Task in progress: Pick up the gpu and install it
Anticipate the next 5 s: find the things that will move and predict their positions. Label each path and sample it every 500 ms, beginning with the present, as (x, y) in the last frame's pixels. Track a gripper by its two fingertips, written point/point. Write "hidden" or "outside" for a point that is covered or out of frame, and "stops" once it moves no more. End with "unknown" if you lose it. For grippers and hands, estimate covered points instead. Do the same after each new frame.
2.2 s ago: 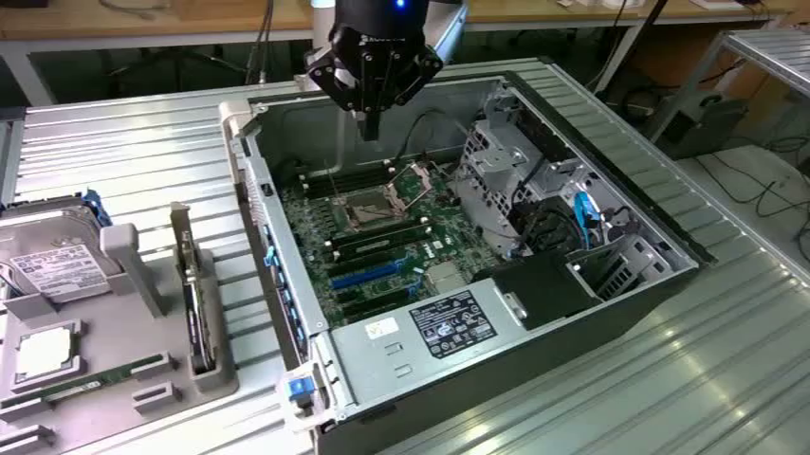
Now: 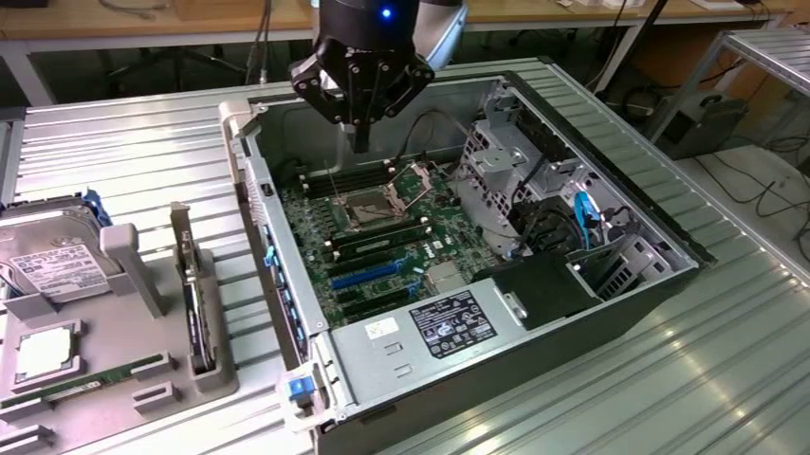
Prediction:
gripper: (356, 150)/(355, 150) (341, 159)/(340, 159) (325, 167)/(324, 167) (304, 177)/(304, 177) (284, 187)/(283, 188) (261, 199)/(261, 199) (230, 213)/(229, 213) (199, 228)/(198, 228) (198, 241)/(160, 248) (199, 267)/(161, 275) (198, 275)/(162, 282)

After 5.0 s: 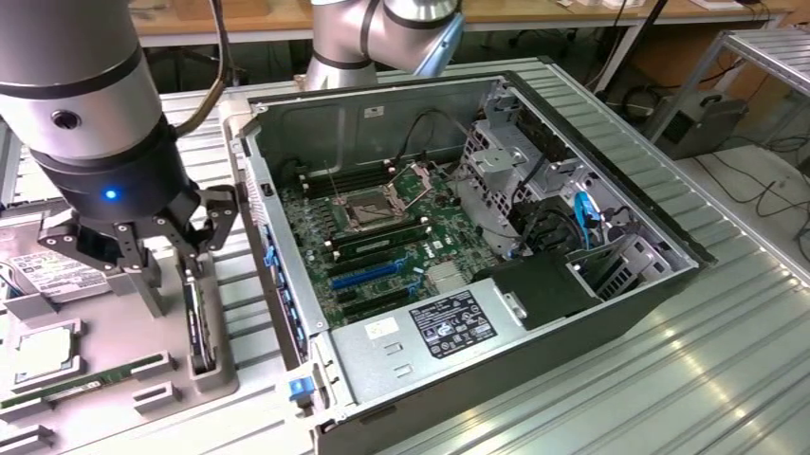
gripper: (198, 275)/(162, 282) (201, 281)/(165, 289) (203, 286)/(167, 293) (205, 290)/(171, 298) (208, 294)/(174, 302) (209, 296)/(176, 303) (208, 301)/(175, 308) (209, 301)/(176, 308) (202, 303)/(184, 307) stops

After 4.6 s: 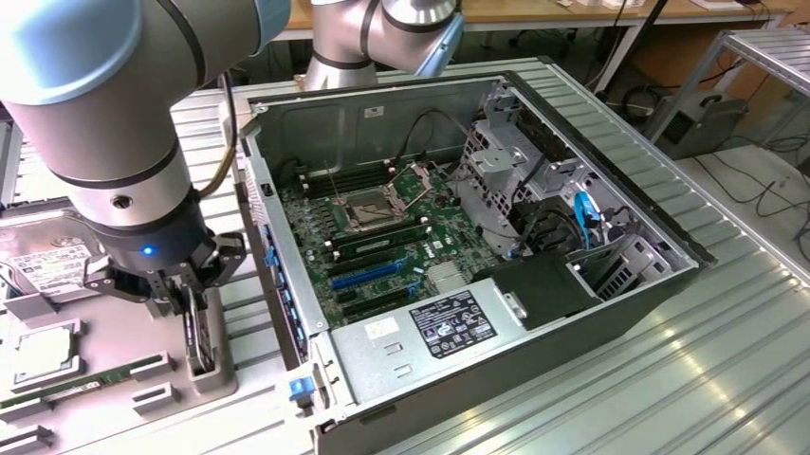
graphics card: (194, 300) (194, 300) (194, 300) (193, 298) (190, 294) (185, 286) (178, 277) (172, 261) (167, 244) (172, 223) (186, 200)
gripper: (201, 304)/(185, 308) (201, 304)/(184, 308) (201, 304)/(184, 308) (200, 302)/(183, 306) (198, 297)/(181, 301) (194, 287)/(176, 292) (188, 274)/(170, 279) (182, 260)/(163, 264) (178, 238)/(158, 243) (181, 218)/(159, 222) (194, 194)/(172, 198)

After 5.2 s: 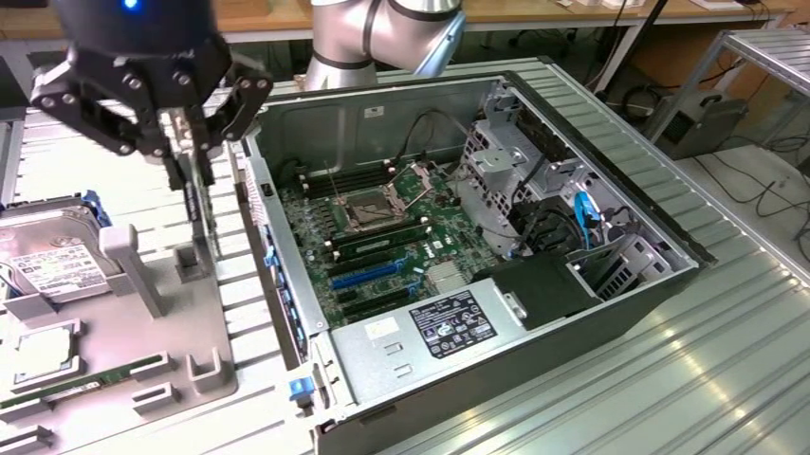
graphics card: (196, 190) (235, 163) (268, 158) (302, 157) (326, 160) (349, 163) (372, 162) (393, 162) (412, 165) (420, 167) (421, 168)
gripper: (205, 181)/(182, 185) (242, 154)/(220, 158) (276, 147)/(255, 150) (306, 142)/(286, 145) (332, 141)/(314, 144) (354, 143)/(337, 145) (377, 145)/(360, 147) (399, 147)/(383, 149) (418, 151)/(403, 153) (432, 159)/(418, 161) (432, 159)/(418, 161)

